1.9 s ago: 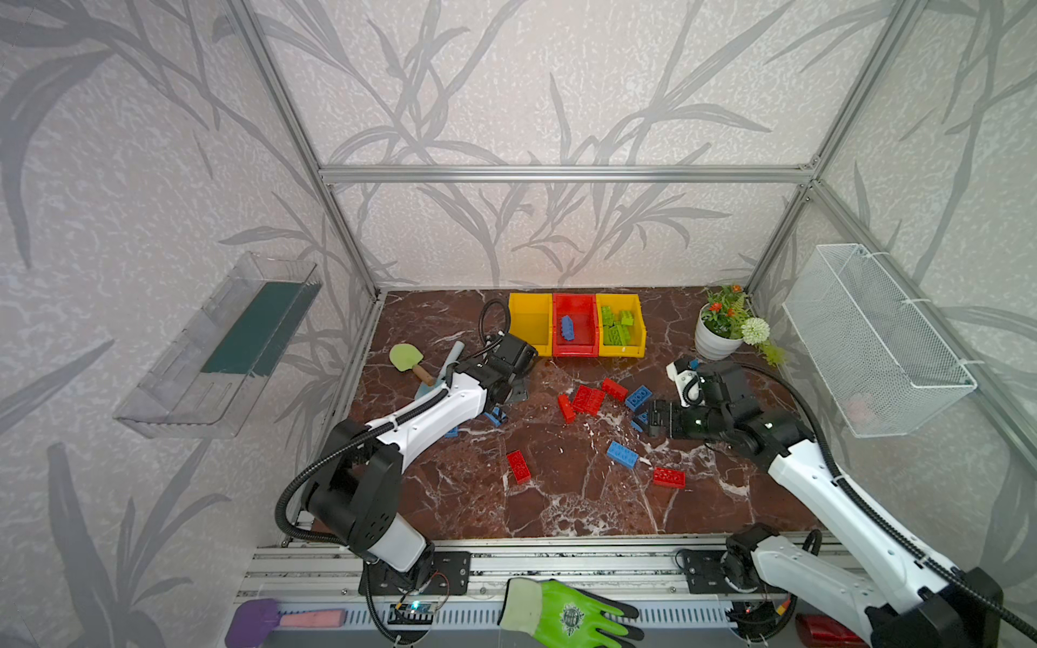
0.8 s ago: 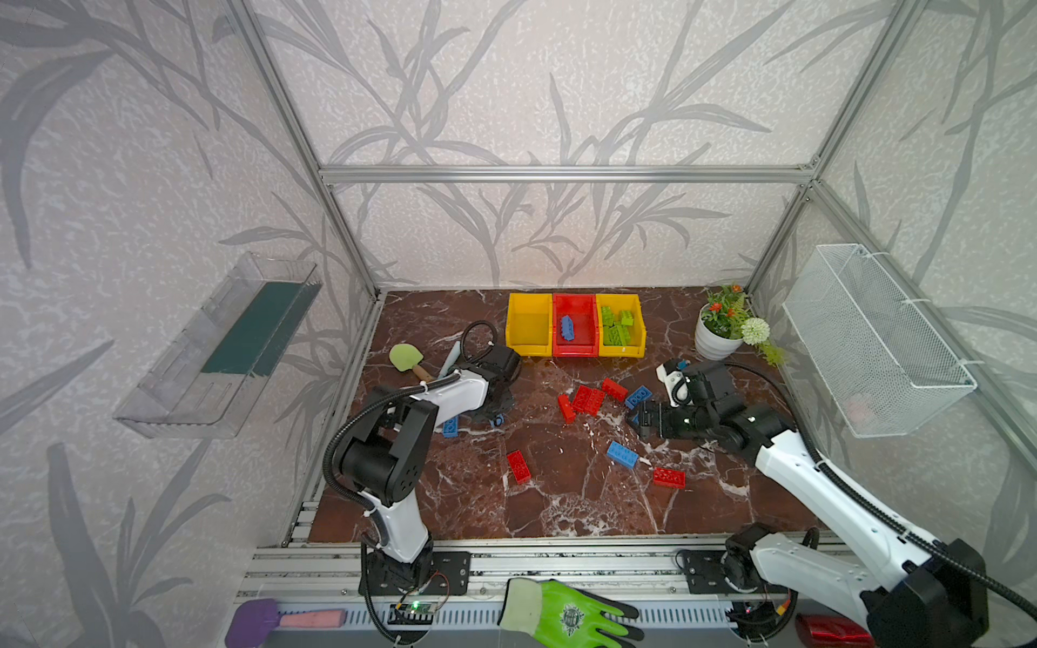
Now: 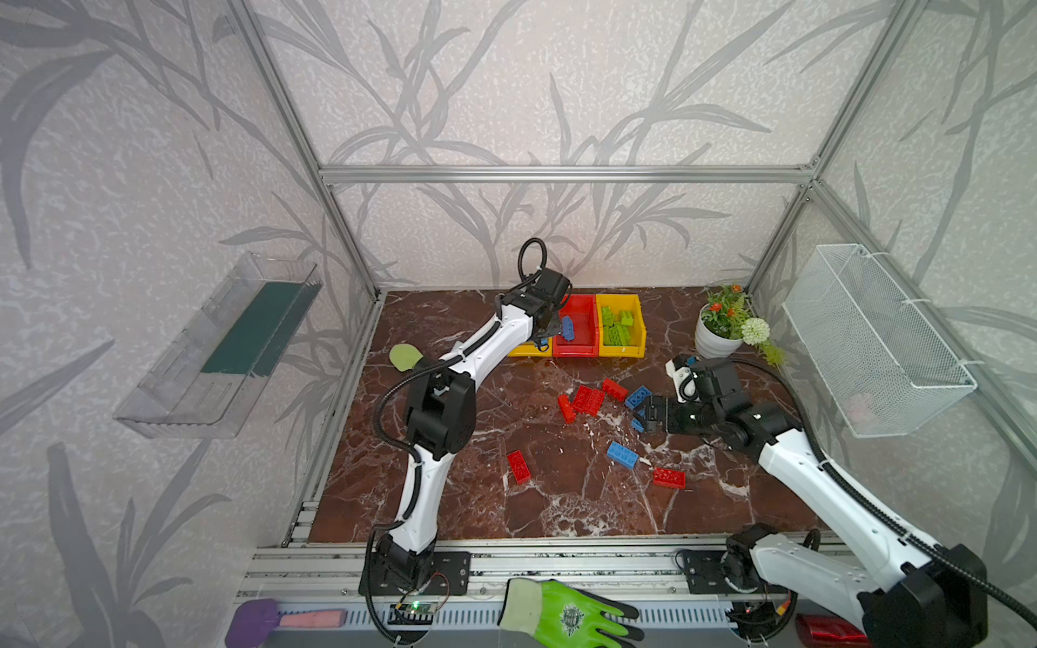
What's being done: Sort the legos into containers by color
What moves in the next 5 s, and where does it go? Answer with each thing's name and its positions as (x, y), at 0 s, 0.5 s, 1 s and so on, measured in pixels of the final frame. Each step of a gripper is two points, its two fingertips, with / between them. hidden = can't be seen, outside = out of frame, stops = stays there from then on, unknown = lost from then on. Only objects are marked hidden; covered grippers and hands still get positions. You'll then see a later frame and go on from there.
blue lego brick: (543, 339) (565, 330) (580, 334) hidden (580, 334) stops
blue lego brick: hidden hidden (450, 426) hidden (450, 426) (450, 426) (451, 426) (453, 426) (476, 408) (537, 343) (565, 334)
robot's left gripper: (534, 329)/(544, 327) (557, 317)/(567, 316) (564, 315)/(591, 312) (558, 337)/(589, 336) (466, 394)/(498, 387) (440, 413)/(469, 404) (438, 425)/(463, 415) (448, 424)/(465, 416) (467, 409)/(476, 406) (532, 328)/(541, 326) (565, 321)/(575, 320)

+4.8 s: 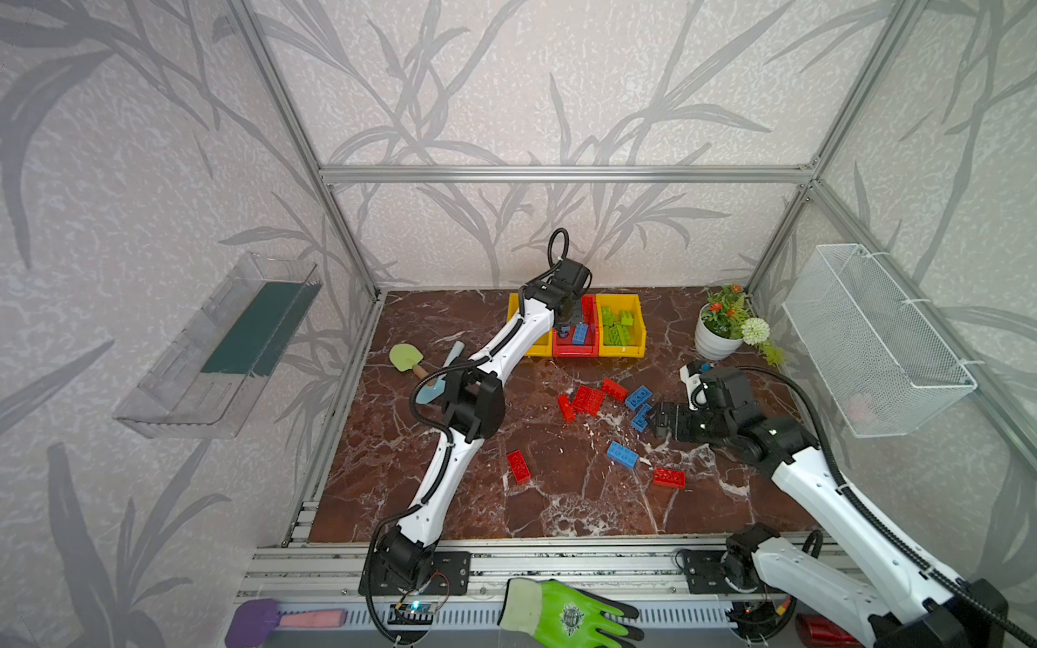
robot's left gripper: (560, 316)/(569, 315) (568, 318)/(583, 316) (570, 323)/(594, 323) (599, 358)/(623, 365) (622, 374)/(644, 384) (627, 383)/(647, 392) (637, 387)/(657, 397) (631, 392)/(649, 402) (631, 394)/(640, 399) (627, 372)/(636, 377) (580, 325)/(589, 327)
robot's right gripper: (647, 417)/(684, 420) (651, 408)/(689, 412) (659, 409)/(698, 413) (677, 431)/(716, 437) (685, 442)/(724, 452) (685, 442)/(724, 452) (685, 442)/(724, 452) (685, 442)/(724, 452) (685, 442)/(724, 452) (681, 435)/(720, 446) (664, 412)/(701, 423)

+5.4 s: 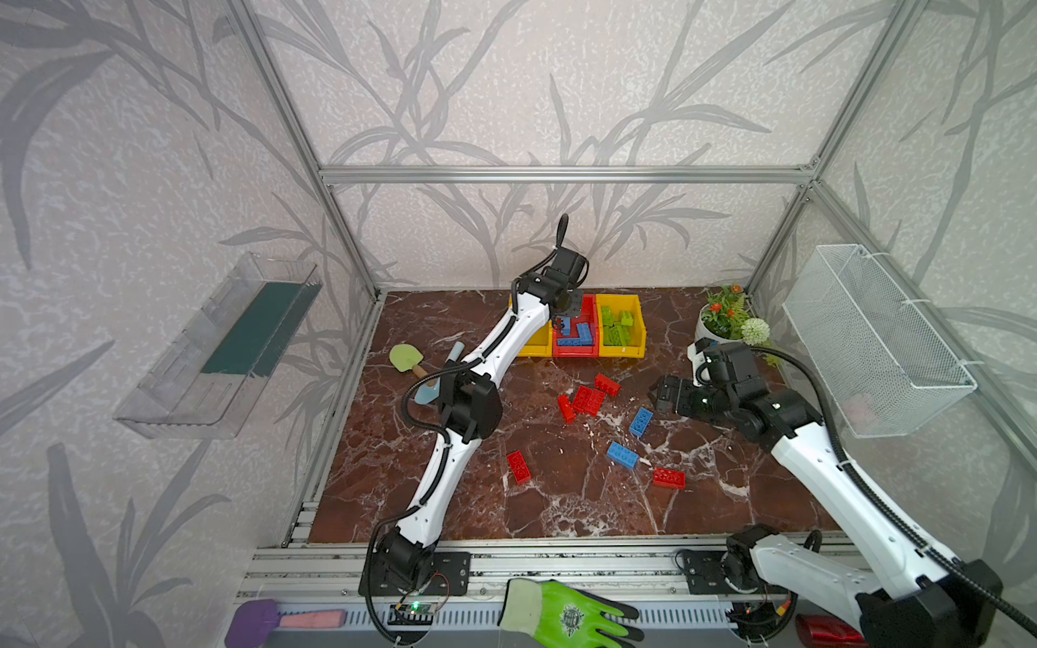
blue lego brick: (640, 421) (640, 421) (640, 421) (640, 421) (640, 421) (640, 421) (639, 424) (627, 413) (600, 375) (571, 330) (570, 327)
robot's left gripper: (562, 303)/(571, 304) (571, 310)/(580, 311) (566, 316)/(592, 318) (587, 338)/(614, 345) (603, 392)/(630, 401) (629, 414)/(655, 427) (634, 415)/(654, 426) (630, 415)/(639, 420) (584, 306)/(595, 308) (566, 316)/(577, 317) (565, 315)/(590, 315)
robot's right gripper: (649, 392)/(686, 401) (641, 385)/(677, 394) (648, 383)/(684, 391) (665, 410)/(702, 419) (680, 426)/(719, 435) (685, 432)/(725, 442) (685, 434)/(726, 444) (682, 432)/(723, 442) (670, 416)/(710, 424) (654, 394)/(693, 402) (654, 393)/(693, 401)

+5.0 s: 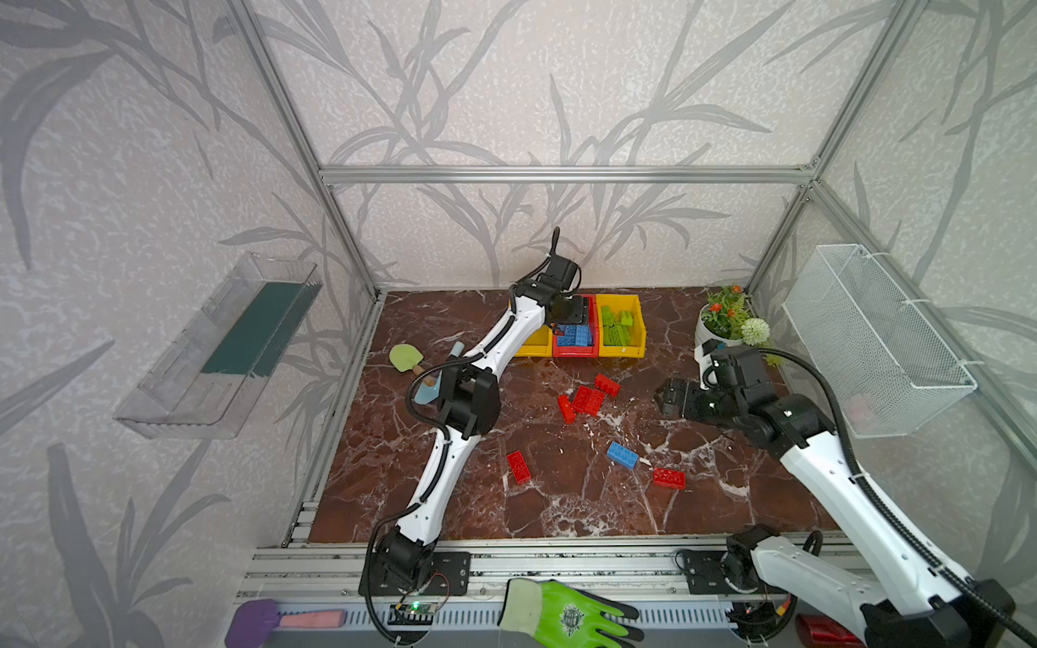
robot's left gripper: (564, 316)/(589, 316) (575, 396)/(604, 403) (602, 440)/(632, 456) (608, 444)/(636, 461) (612, 449)/(636, 463) (611, 420)/(633, 432) (585, 312)/(608, 316) (564, 304)/(585, 305) (567, 304)/(598, 307) (549, 353)/(576, 352) (557, 406)/(583, 407)
robot's right gripper: (655, 395)/(694, 403) (662, 425)/(699, 432) (675, 437)/(714, 445) (682, 446)/(722, 454) (683, 446)/(722, 454) (685, 443)/(725, 451) (670, 426)/(709, 434) (656, 406)/(695, 414) (649, 398)/(688, 405) (655, 413)/(692, 419) (655, 430)/(691, 435)

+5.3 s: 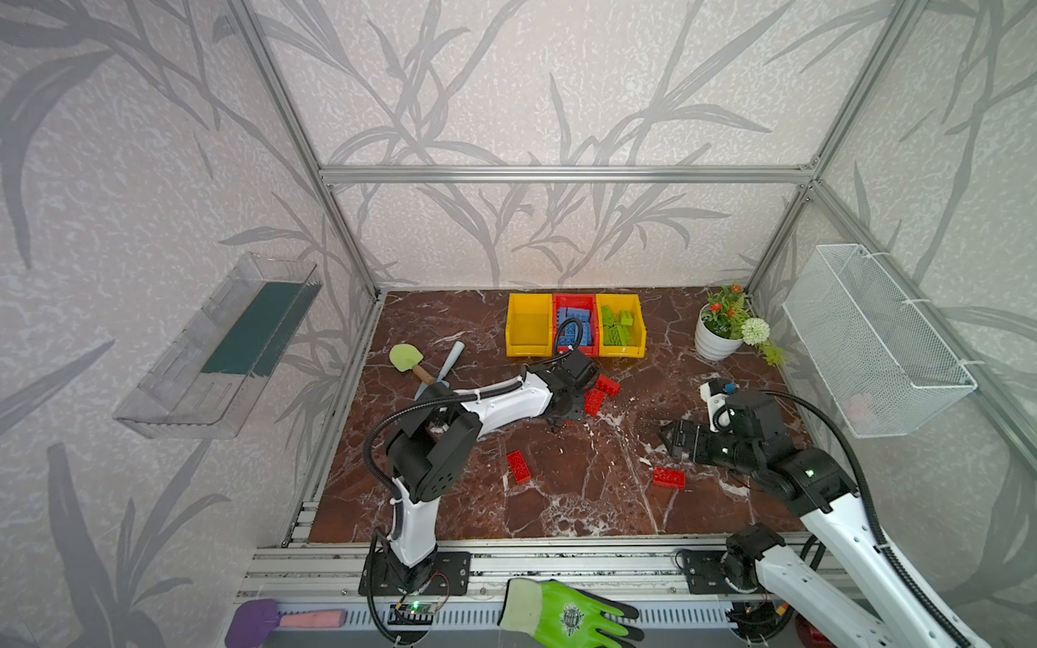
red lego brick: (518, 467) (518, 467) (518, 467) (518, 467) (518, 467) (518, 467) (518, 467) hidden hidden (522, 470) (524, 426)
robot's left gripper: (553, 409)/(577, 410) (551, 409)/(566, 410) (552, 404)/(560, 404) (541, 334)/(549, 334) (534, 316)/(541, 315) (527, 317)/(550, 316) (511, 351)/(536, 347) (508, 456)/(535, 451) (503, 467)/(528, 459) (507, 470)/(527, 462) (513, 441)/(523, 437)
robot's right gripper: (659, 433)/(695, 438) (658, 435)/(695, 441) (656, 434)/(693, 441) (647, 411)/(683, 416) (635, 397)/(672, 402) (633, 392)/(669, 396) (636, 413)/(672, 416) (630, 429)/(664, 429) (640, 438)/(675, 437) (637, 434)/(672, 434) (633, 427)/(668, 427)

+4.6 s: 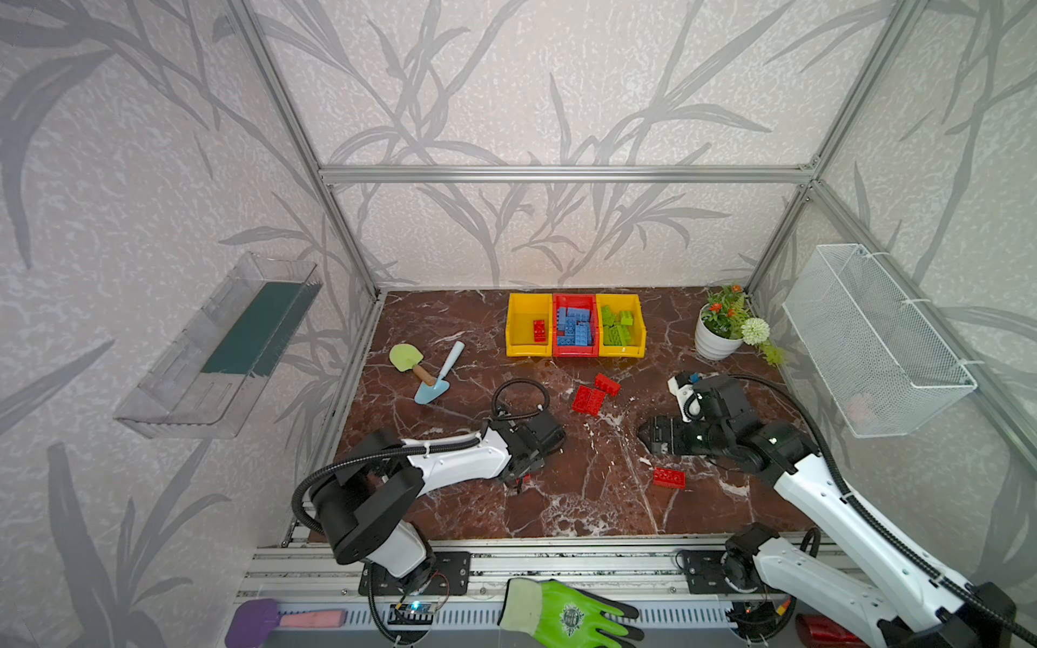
red lego brick: (522, 470) (524, 416) (527, 361) (527, 330) stops
robot's left gripper: (513, 465)/(525, 460) (515, 420)/(526, 416) (522, 325)/(532, 323) (519, 326)/(536, 323) (530, 323)/(555, 320) (582, 371)/(615, 380) (596, 370)/(627, 382) (596, 375)/(626, 388) (595, 379)/(623, 393) (600, 380)/(621, 390) (595, 377)/(616, 387)
robot's right gripper: (637, 433)/(672, 434) (631, 426)/(666, 427) (630, 409)/(665, 412) (639, 399)/(675, 405) (649, 400)/(686, 406) (671, 439)/(709, 445) stops

